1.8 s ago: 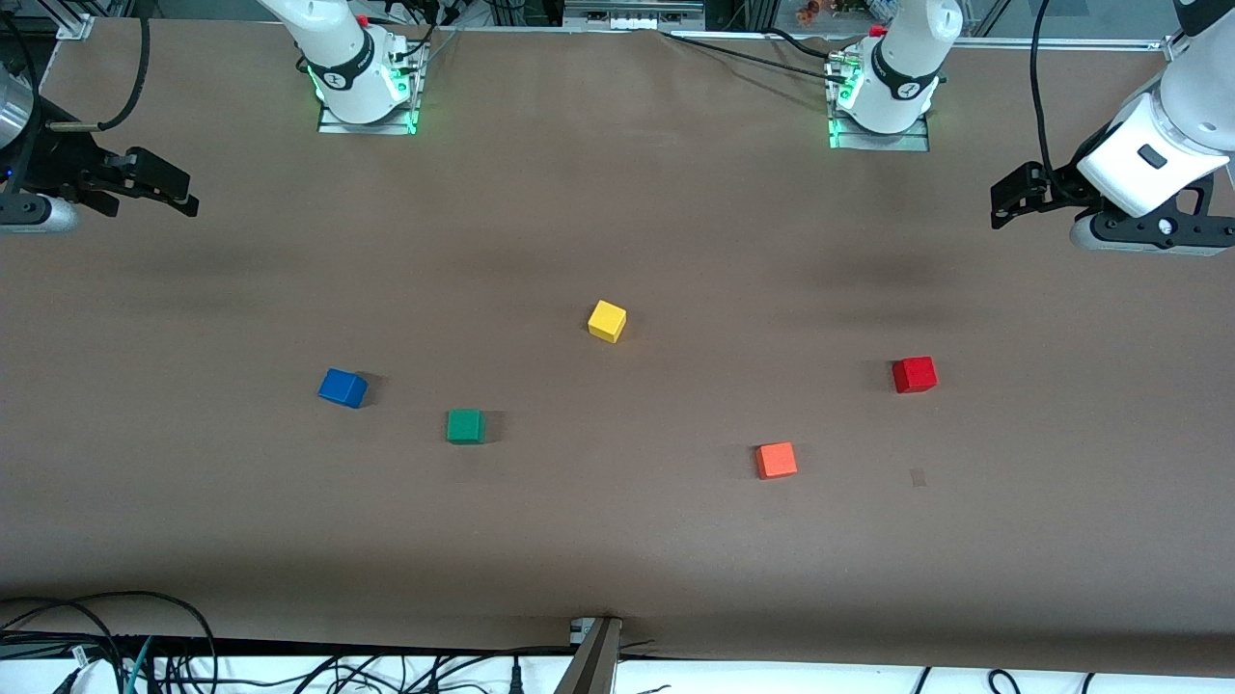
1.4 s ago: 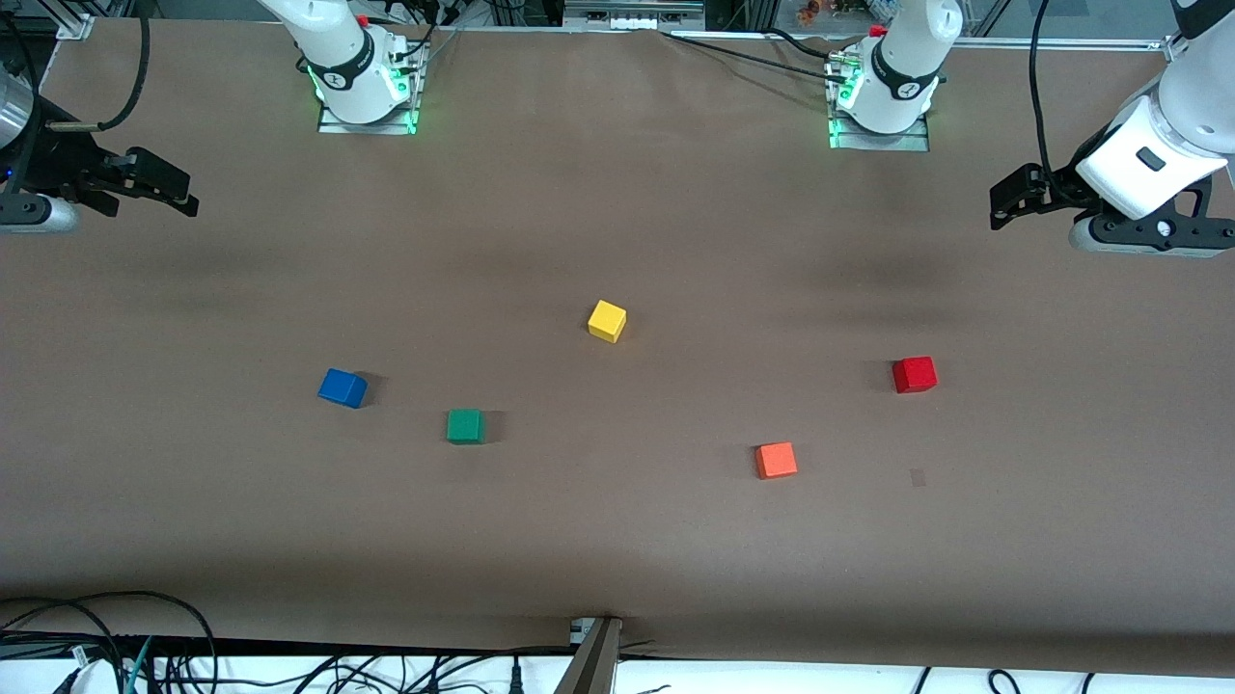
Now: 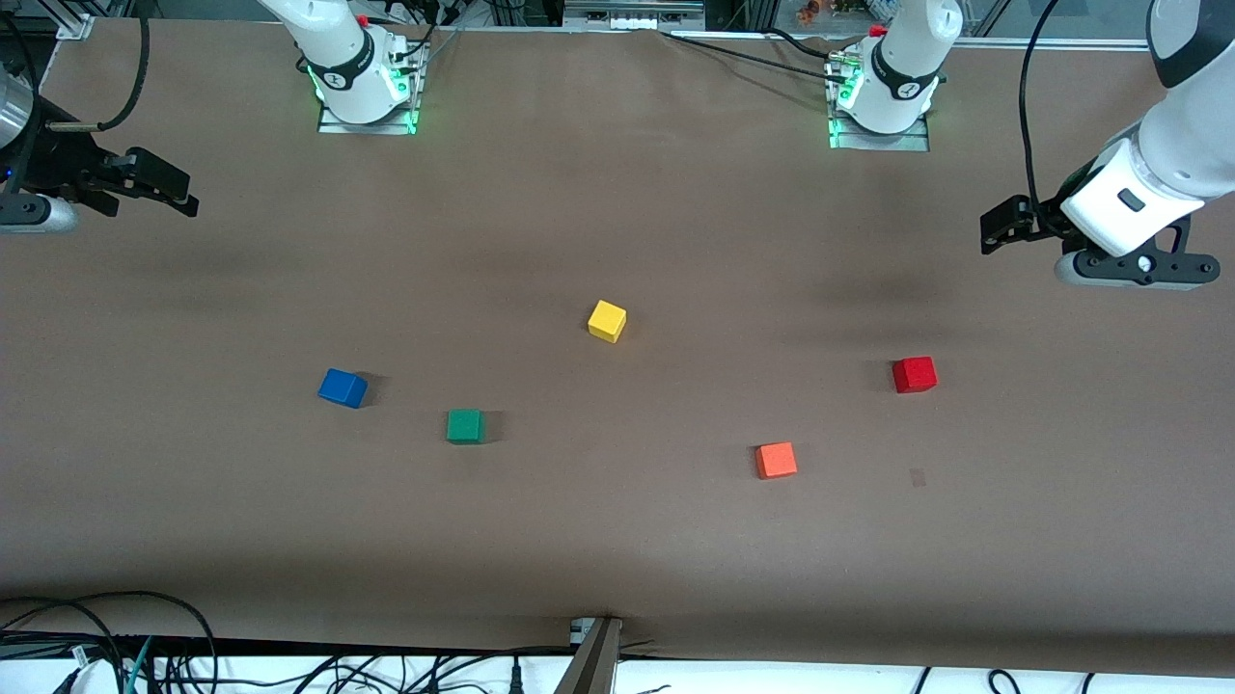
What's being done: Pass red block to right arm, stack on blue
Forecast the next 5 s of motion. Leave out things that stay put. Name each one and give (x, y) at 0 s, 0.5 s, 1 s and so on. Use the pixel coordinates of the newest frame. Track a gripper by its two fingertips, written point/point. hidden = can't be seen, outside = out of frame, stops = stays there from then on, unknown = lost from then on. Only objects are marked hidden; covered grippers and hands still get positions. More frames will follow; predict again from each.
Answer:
red block: (915, 374) (915, 374) (915, 374) (915, 374) (915, 374) (915, 374) (915, 374) (916, 376) (923, 381) (913, 387) (855, 382)
robot's left gripper: (985, 246)/(1059, 251) (972, 269)/(1044, 274) (967, 289)/(1036, 293) (945, 324)/(1007, 326) (895, 347)/(947, 347) (883, 363)/(932, 361) (884, 371)/(933, 368) (895, 375)/(934, 373) (907, 383)/(938, 384) (905, 385)/(938, 395) (847, 369)/(877, 388)
robot's right gripper: (119, 209)/(191, 210) (119, 209)/(191, 210) (118, 209)/(191, 210) (118, 209)/(191, 210) (118, 209)/(191, 210) (118, 209)/(190, 210) (117, 209)/(189, 210) (116, 209)/(189, 210) (116, 209)/(189, 210) (116, 209)/(189, 210) (129, 187)/(201, 187)

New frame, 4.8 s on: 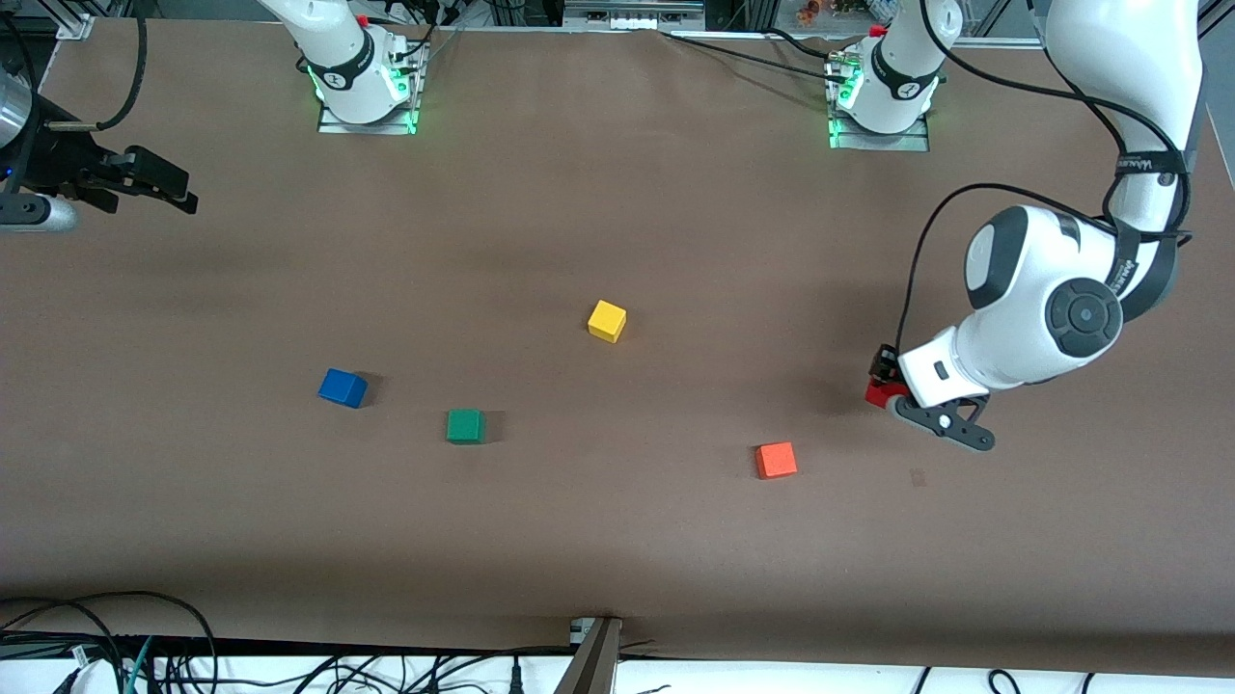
red block: (888, 389) (811, 371) (730, 342) (625, 297) (517, 281) (486, 291) (486, 295) (484, 297) (484, 299) (480, 300) (466, 300)
robot's left gripper: (874, 379)/(906, 394) (803, 353)/(828, 380) (733, 323)/(744, 360) (630, 273)/(631, 317) (512, 254)/(519, 300) (491, 266)/(499, 310) (489, 271)/(497, 315) (489, 273)/(497, 317) (488, 274)/(496, 318) (495, 269)/(509, 338) (567, 296)/(583, 377)
robot's right gripper: (119, 204)/(191, 206) (173, 169)/(236, 163) (269, 186)/(309, 172) (330, 247)/(335, 249) (374, 252)/(364, 255) (463, 260)/(453, 271) (474, 280)/(452, 304) (486, 287)/(464, 313) (508, 293)/(498, 306) (502, 297)/(493, 308) (481, 297)/(488, 301)

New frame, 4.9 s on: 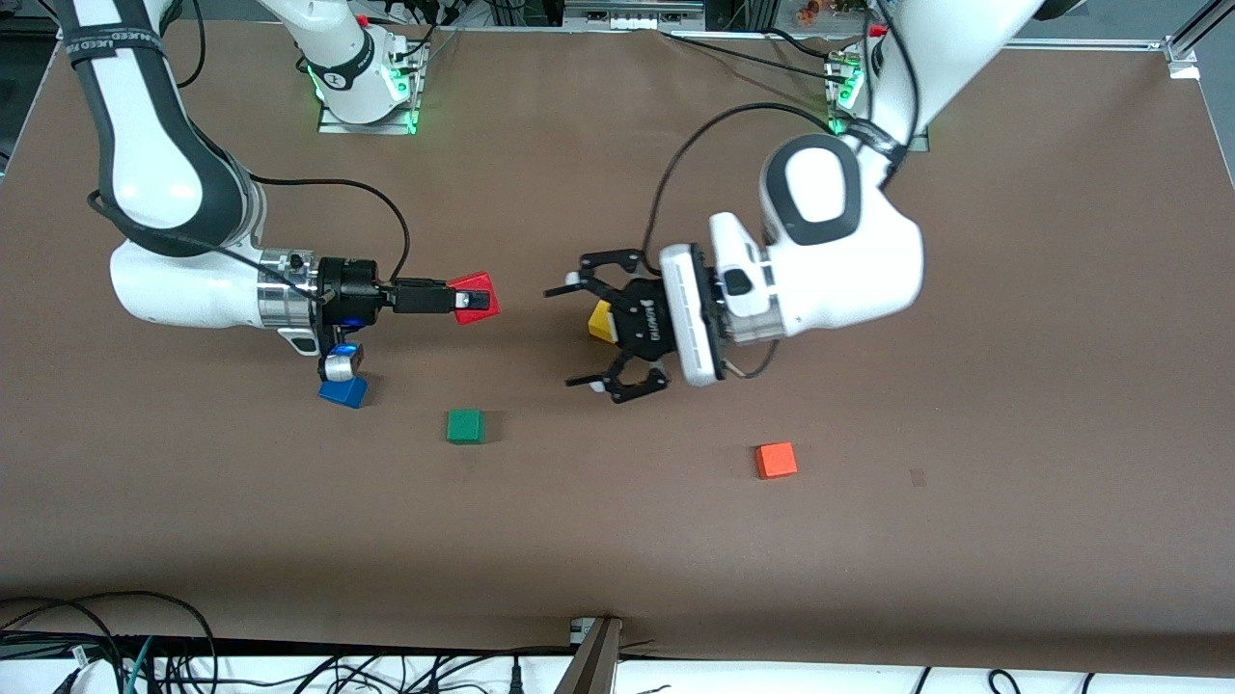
red block: (471, 297) (422, 331) (373, 365) (326, 386) stops
robot's left gripper: (552, 296)/(569, 377) (828, 315)/(829, 389) (994, 326)/(1016, 394) (1074, 312)/(1125, 376) (1064, 296)/(1132, 346) (1065, 283)/(1135, 332) (1023, 245)/(1104, 276) (1007, 245)/(1084, 265) (989, 238)/(1065, 250) (993, 244)/(1070, 254) (992, 249)/(1069, 259)
robot's right gripper: (485, 296)/(489, 301) (425, 340)/(447, 335) (374, 380)/(404, 368) (314, 400)/(342, 382) (320, 399)/(347, 380) (321, 397)/(348, 378) (310, 394)/(354, 362) (281, 372)/(326, 341) (212, 342)/(267, 314) (132, 269)/(202, 245) (83, 232)/(161, 234)

